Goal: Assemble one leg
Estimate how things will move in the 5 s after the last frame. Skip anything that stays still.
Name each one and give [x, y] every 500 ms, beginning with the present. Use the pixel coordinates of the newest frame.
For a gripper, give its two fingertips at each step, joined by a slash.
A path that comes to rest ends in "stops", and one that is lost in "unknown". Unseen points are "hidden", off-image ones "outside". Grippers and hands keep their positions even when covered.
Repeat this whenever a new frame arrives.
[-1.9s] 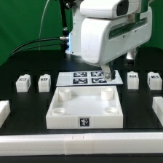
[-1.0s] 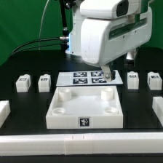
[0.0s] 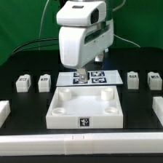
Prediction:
white square tabletop: [85, 106] [85, 106] [85, 106] [85, 106] [85, 106] [84, 105] [84, 104] [91, 105] [106, 108] [123, 114] [123, 115]
gripper: [85, 80]/[96, 70] [79, 81]/[82, 71] [79, 82]/[80, 72] [81, 89]/[82, 77] [80, 95]/[82, 82] [80, 91]/[81, 85] [81, 89]/[81, 88] [84, 89]/[84, 88] [99, 93]/[99, 91] [112, 97]/[112, 96] [112, 98]/[112, 97]

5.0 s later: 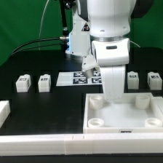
gripper: [112, 98]/[112, 97] [111, 103]/[110, 93] [111, 104]/[110, 92] [108, 89]/[109, 78] [104, 81]/[108, 71] [99, 80]/[115, 72] [109, 74]/[133, 70] [136, 68]/[159, 65] [146, 69]/outside [142, 68]/outside [146, 74]/outside

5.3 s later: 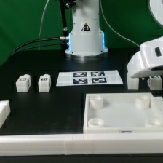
white table leg with tags: [155, 81] [155, 81] [155, 81] [155, 81] [155, 80] [155, 69] [155, 67] [154, 64] [146, 62] [141, 63] [143, 73]
gripper: [148, 79]/outside [146, 82]/outside [144, 85]/outside [150, 84]/[160, 83] [150, 84]/[160, 83] [150, 71]/[160, 70] [152, 72]/[162, 70] [152, 64]/outside [137, 56]/[149, 54] [135, 57]/[147, 56] [141, 66]/[153, 64]

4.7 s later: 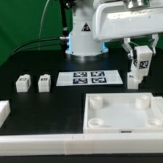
white table leg with tags: [141, 63] [145, 79] [146, 78] [155, 80] [158, 86] [160, 92] [160, 95] [157, 98] [156, 101] [156, 103] [156, 107]
gripper: [137, 59]/[149, 57] [139, 73]/[151, 71] [141, 72]/[153, 70] [150, 73]/[162, 71] [161, 78]/outside [158, 84]/outside [156, 88]/outside [153, 90]/outside [152, 91]/outside [152, 94]/outside [153, 99]/outside

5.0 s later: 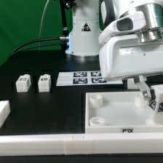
gripper: [153, 99]/outside [154, 98]/outside [146, 98]/outside [143, 98]/outside [142, 96]/outside [146, 97]/outside [144, 99]/outside [133, 103]/[162, 95] [146, 101]/outside [148, 100]/[161, 96] [145, 99]/[161, 98]

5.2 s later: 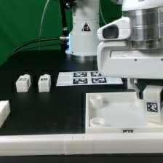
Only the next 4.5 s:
white table leg with tags: [153, 107] [154, 108] [155, 108] [155, 108] [155, 108] [155, 108] [156, 108] [157, 108] stops
gripper: [145, 99]/[161, 100] [148, 97]/[159, 102] [149, 97]/[159, 103] [143, 96]/outside [144, 98]/outside [147, 101]/outside [148, 102]/outside [153, 101]/outside [151, 100]/outside [150, 99]/outside

